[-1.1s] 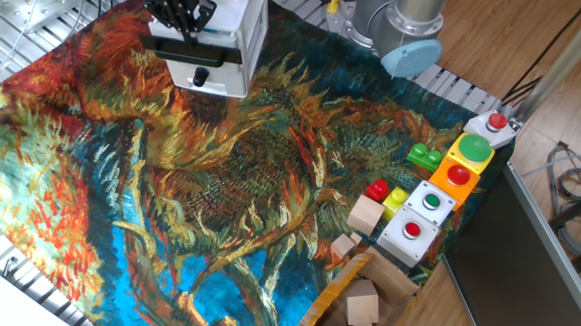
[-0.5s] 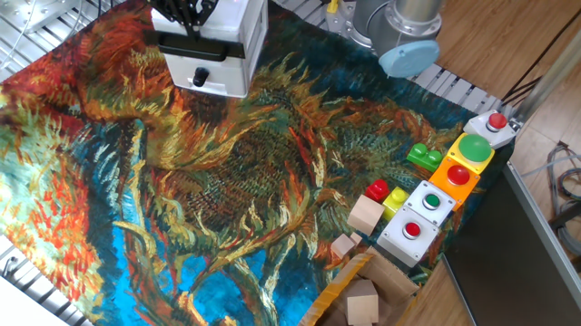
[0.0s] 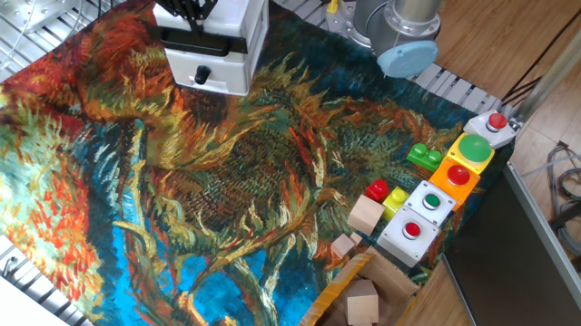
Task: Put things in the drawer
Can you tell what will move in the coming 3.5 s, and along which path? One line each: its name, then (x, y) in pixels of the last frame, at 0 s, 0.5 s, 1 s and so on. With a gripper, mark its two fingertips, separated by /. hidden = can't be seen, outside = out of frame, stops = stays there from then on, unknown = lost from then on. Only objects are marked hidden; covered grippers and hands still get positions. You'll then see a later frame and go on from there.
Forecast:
gripper: (201, 32)/(200, 32) (199, 37)/(198, 37) (194, 51)/(193, 51) (180, 61)/(180, 61) (174, 107)/(173, 107) (169, 134)/(168, 134) (166, 166)/(166, 166) (172, 188)/(171, 188)

